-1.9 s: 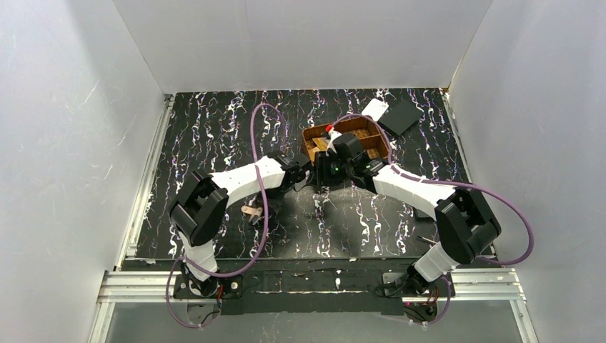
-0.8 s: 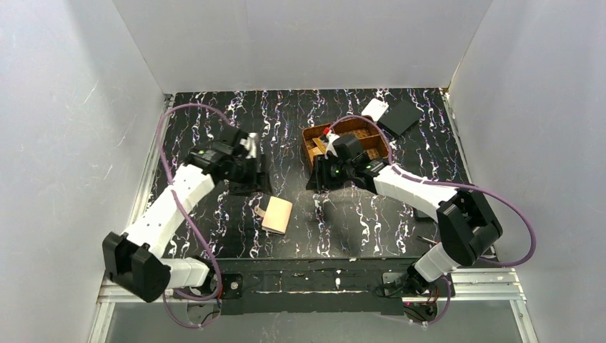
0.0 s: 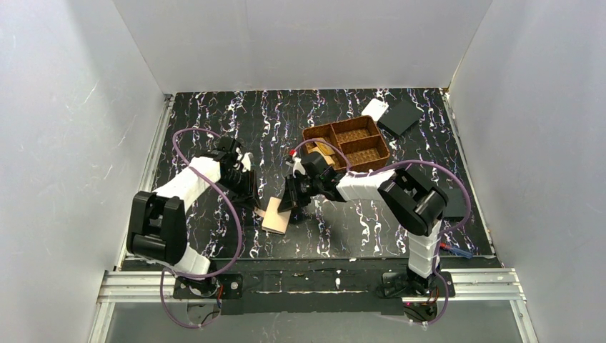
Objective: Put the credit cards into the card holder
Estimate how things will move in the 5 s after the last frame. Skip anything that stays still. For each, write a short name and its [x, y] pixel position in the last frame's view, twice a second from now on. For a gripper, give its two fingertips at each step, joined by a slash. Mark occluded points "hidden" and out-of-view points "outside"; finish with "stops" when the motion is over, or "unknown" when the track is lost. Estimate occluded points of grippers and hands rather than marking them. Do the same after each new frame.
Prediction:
tan card holder: [276, 215] [276, 215] [276, 215] [276, 215] [276, 215] [274, 215] [273, 200] stops
robot's left gripper: [254, 209]/[260, 207] [252, 212]/[256, 211] [254, 210]/[257, 210] [254, 207]/[257, 207] [255, 208]/[258, 207] [261, 200]/[262, 200] [272, 185]/[272, 185] [271, 189]/[272, 189] stops
robot's right gripper: [278, 210]/[279, 210] [278, 212]/[278, 212] [278, 212]/[278, 212] [278, 212]/[278, 212] [277, 212]/[277, 212] [276, 209]/[276, 209] [276, 197]/[276, 197] stops

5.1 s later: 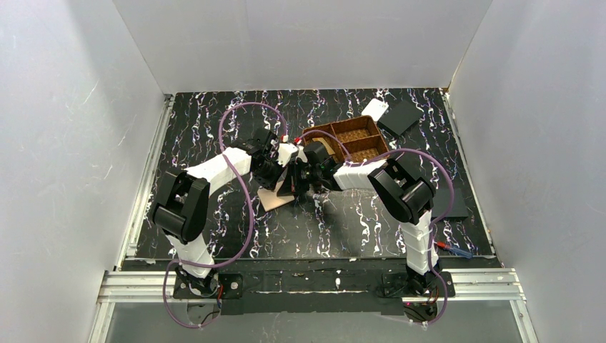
robot's left gripper: [274, 189]/[275, 189] [275, 189]/[275, 190] [275, 190]/[275, 190] [275, 190]/[276, 191] [275, 191]/[275, 192] [276, 192]/[277, 193] [279, 194]/[279, 195] [279, 193]/[279, 194] [281, 199]/[281, 200] [285, 206]/[286, 206] [266, 186]/[276, 186]

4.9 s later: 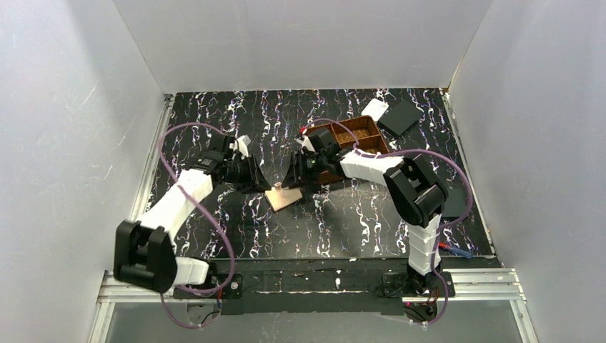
robot's left gripper: [267, 190]/[271, 188] [275, 196]/[277, 195] [275, 199]/[276, 198] [275, 199]/[276, 198] [275, 199]/[276, 198] [275, 199]/[276, 198] [275, 199]/[276, 198] [275, 199]/[275, 198] [275, 199]/[275, 198] [273, 198]/[275, 196] [267, 176]/[274, 174]
robot's right gripper: [282, 186]/[289, 187] [282, 179]/[287, 182] [279, 179]/[282, 181] [278, 179]/[281, 181] [277, 180]/[280, 182] [276, 180]/[279, 182] [273, 185]/[277, 187] [274, 185]/[277, 187] [275, 184]/[278, 185] [282, 183]/[287, 183] [288, 191]/[288, 191]

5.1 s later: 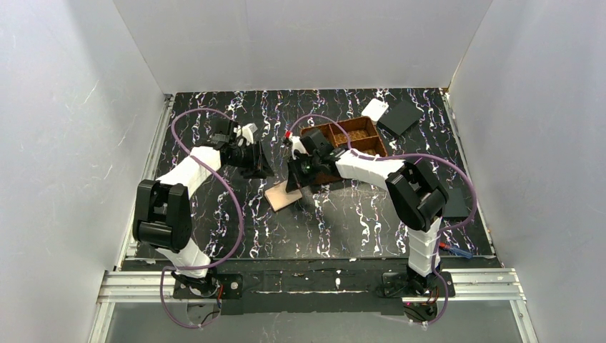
robot's left gripper: [267, 177]/[274, 174] [273, 182]/[281, 182] [277, 180]/[282, 181] [277, 182]/[281, 183] [276, 182]/[283, 184] [278, 183]/[279, 183] [280, 184]/[281, 184] stops

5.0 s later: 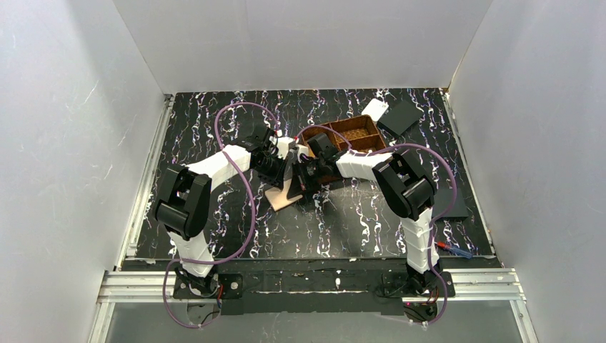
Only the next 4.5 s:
tan card holder: [283, 196] [283, 196] [284, 196] [285, 196] [285, 196] [276, 197] [274, 196] [251, 187] hidden [250, 154]
robot's left gripper: [283, 188]/[283, 188] [282, 189]/[283, 189] [285, 189]/[285, 189] [285, 190]/[286, 190] [289, 194]/[290, 194] [270, 190]/[279, 189] [248, 178]/[270, 177] [238, 175]/[262, 176] [233, 173]/[257, 175] [226, 157]/[253, 158]
robot's right gripper: [288, 196]/[288, 196] [288, 196]/[288, 196] [289, 197]/[289, 197] [289, 196]/[289, 196] [290, 196]/[290, 196] [289, 191]/[292, 190] [283, 202]/[289, 202] [232, 181]/[235, 182] [238, 171]/[243, 170] [274, 158]/[285, 152]

